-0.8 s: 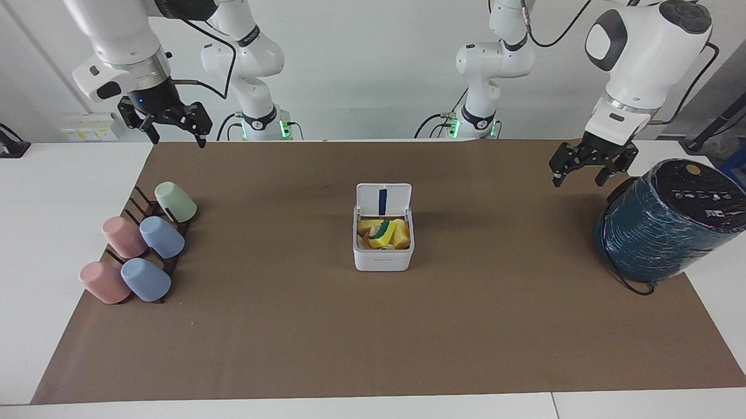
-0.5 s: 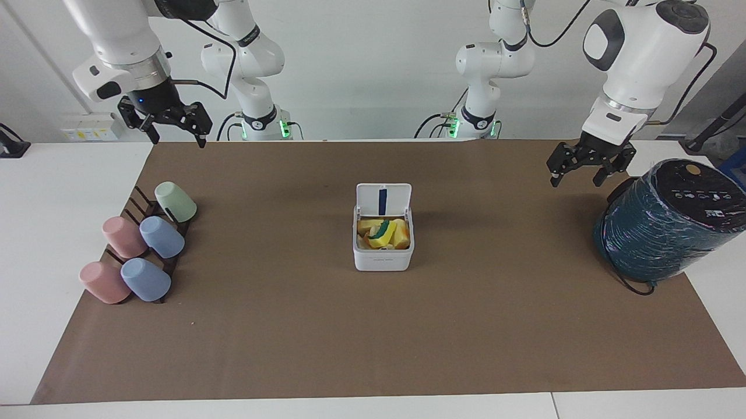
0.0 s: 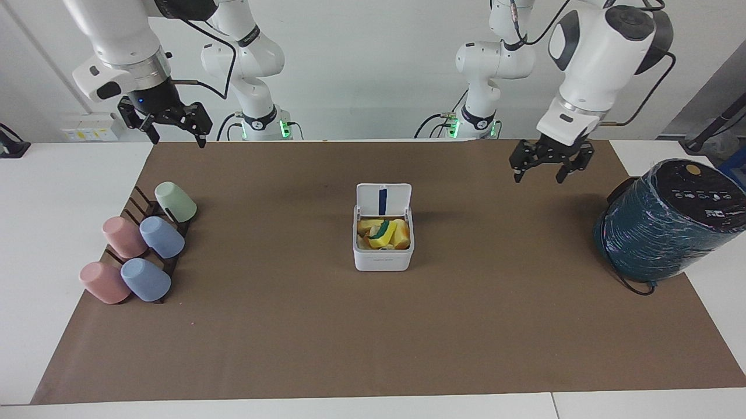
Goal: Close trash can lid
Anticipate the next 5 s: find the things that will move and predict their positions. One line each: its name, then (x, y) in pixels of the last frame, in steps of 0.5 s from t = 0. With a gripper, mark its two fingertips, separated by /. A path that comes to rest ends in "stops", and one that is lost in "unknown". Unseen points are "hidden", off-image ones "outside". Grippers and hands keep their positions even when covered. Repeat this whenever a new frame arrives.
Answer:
white trash can lid: (384, 200) (384, 200) (384, 200) (384, 204) (383, 208) (382, 215) (382, 225) stops
robot's left gripper: (521, 180)/(559, 180) (443, 168)/(463, 170) (402, 164)/(411, 165) (388, 181)/(397, 182) (378, 205)/(387, 206) (378, 218)/(383, 219) (380, 235)/(384, 236) (380, 238)/(384, 239) (380, 239)/(384, 240) (389, 245)/(394, 245) (458, 242)/(465, 242)

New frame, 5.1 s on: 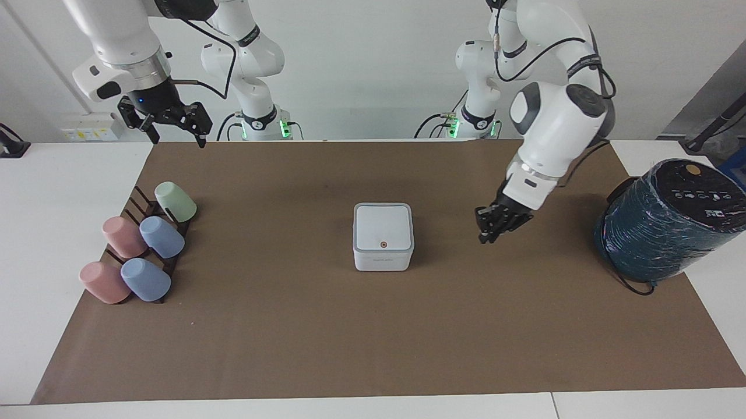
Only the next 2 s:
robot's left gripper: (484, 241)/(491, 240) (581, 214)/(592, 214) (581, 177)/(604, 178) (565, 172)/(607, 175) (570, 171)/(611, 174)

